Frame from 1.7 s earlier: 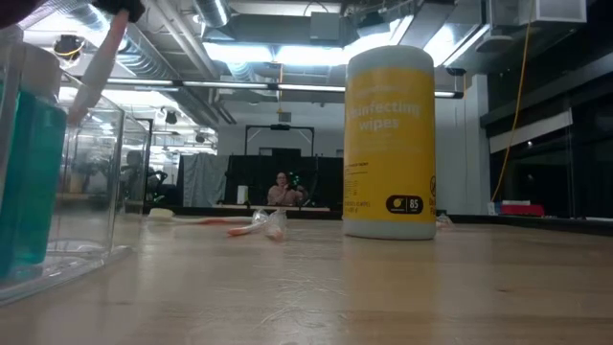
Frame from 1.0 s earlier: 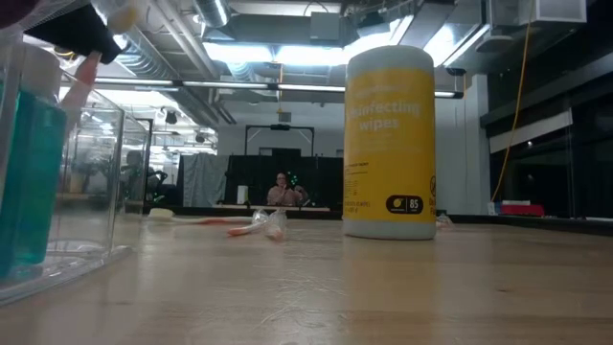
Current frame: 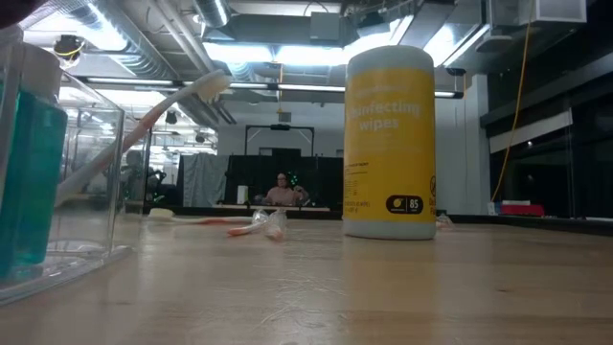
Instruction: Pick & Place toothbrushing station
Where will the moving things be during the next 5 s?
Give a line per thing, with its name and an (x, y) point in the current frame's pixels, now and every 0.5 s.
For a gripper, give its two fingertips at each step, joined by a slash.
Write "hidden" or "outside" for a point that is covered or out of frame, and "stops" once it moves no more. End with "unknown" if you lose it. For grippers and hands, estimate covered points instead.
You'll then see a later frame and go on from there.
right gripper: outside outside (420, 110)/(437, 105) (410, 166)/(432, 164) (411, 208)/(435, 207) (418, 221)/(439, 219) (426, 221)/(435, 219) (427, 219)/(433, 218) (423, 204)/(430, 202) outside outside

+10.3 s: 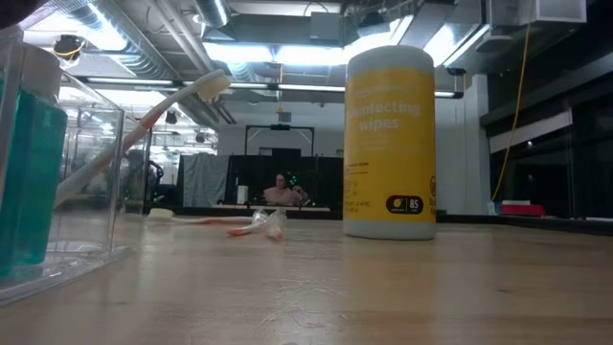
plastic-wrapped toothbrush: hidden (56, 11) (90, 16) (111, 66) (110, 83) (119, 100) (125, 114) stops
right gripper: outside outside outside (128, 24)/(139, 17) (125, 41)/(135, 32) outside outside (92, 17)/(186, 21) outside (328, 11)/(356, 48) outside

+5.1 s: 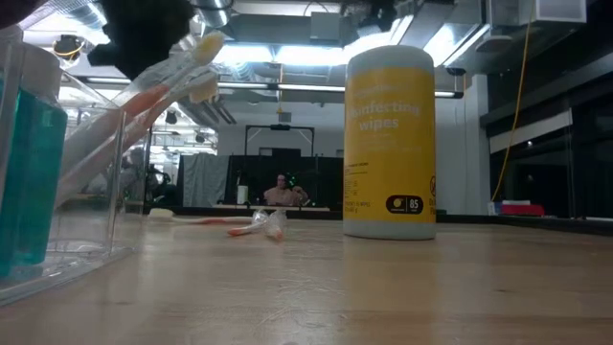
orange and white toothbrush: (206, 219) (206, 219) (206, 219) (206, 219) (206, 219) (206, 219) (207, 220) (208, 219) (177, 146) (90, 52) hidden
left gripper: (129, 101)/(142, 99) (113, 158)/(144, 156) (136, 196)/(156, 192) (147, 201)/(159, 196) (160, 205)/(168, 201) (172, 209)/(176, 205) (165, 222)/(168, 218) (165, 224)/(167, 221) (143, 153)/(148, 150) (67, 69)/(74, 67) outside

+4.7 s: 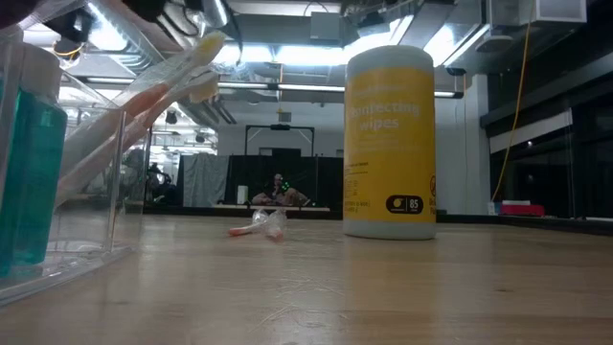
orange and white toothbrush: (128, 139) (128, 139) (128, 139) (128, 139) (128, 139) (135, 140) (195, 142) (232, 143) stops
plastic-wrapped toothbrush: (125, 114) (125, 114) (125, 114) (125, 114) (125, 114) (132, 115) (189, 121) (225, 126) stops
orange and white toothbrush: (43, 13) hidden (67, 11) (34, 43) (54, 52) (80, 56) (145, 54) (159, 62) (125, 77) (198, 119) (222, 141)
clear acrylic organizer: (56, 182) (56, 182) (56, 182) (56, 182) (56, 182) (61, 183) (96, 186) (117, 188) stops
blue mouthwash bottle: (29, 157) (29, 157) (29, 157) (29, 157) (29, 157) (33, 158) (86, 160) (119, 161) stops
blue mouthwash bottle: (4, 155) (4, 155) (4, 155) (4, 155) (4, 155) (7, 155) (37, 155) (57, 155) stops
left gripper: (23, 36)/(31, 34) outside outside (2, 8)/(10, 3) (17, 24)/(26, 15) (37, 33)/(51, 20) (94, 25)/(113, 13) (111, 18)/(130, 7) (84, 15)/(102, 6) (147, 64)/(176, 47) (146, 72)/(171, 63)

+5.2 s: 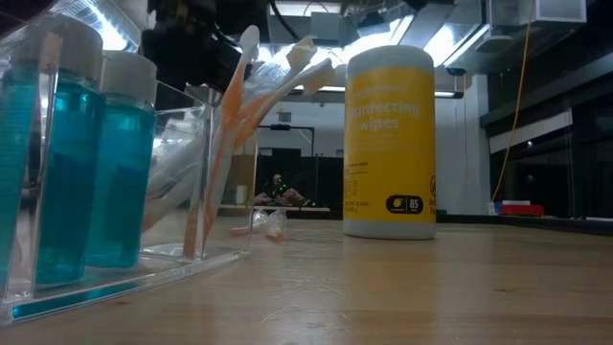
orange and white toothbrush: (232, 143) (232, 143) (232, 143) (232, 143) (229, 143) (218, 143) (206, 144) (176, 144) (170, 144) (171, 149) (172, 153)
plastic-wrapped toothbrush: (225, 126) (225, 126) (225, 126) (225, 126) (222, 126) (209, 127) (196, 128) (165, 128) (156, 130) (149, 132) (142, 134)
orange and white toothbrush: (222, 141) (222, 141) (222, 141) (222, 141) (221, 141) (214, 144) (208, 147) (178, 149) (172, 149) (150, 163) (127, 177)
clear acrylic organizer: (117, 188) (117, 188) (117, 188) (117, 188) (116, 188) (109, 188) (102, 188) (87, 186) stops
blue mouthwash bottle: (119, 161) (119, 161) (119, 161) (119, 161) (118, 161) (115, 162) (111, 163) (94, 164) stops
blue mouthwash bottle: (57, 155) (57, 155) (57, 155) (57, 155) (57, 156) (57, 157) (57, 158) (47, 161) stops
yellow disinfecting wipes canister: (390, 144) (388, 143) (393, 142) (401, 142) (401, 142) (401, 142) (401, 142) (401, 142) (401, 142) (405, 142) (408, 142)
left gripper: (134, 69)/(158, 62) (101, 37)/(136, 45) (80, 15)/(120, 29) (78, 11)/(114, 20) (77, 11)/(107, 19) outside outside outside outside outside outside
right gripper: outside outside outside outside outside outside (228, 167)/(239, 179) (196, 141)/(215, 155) (212, 137)/(228, 149) (246, 88)/(261, 100) (280, 38)/(293, 50)

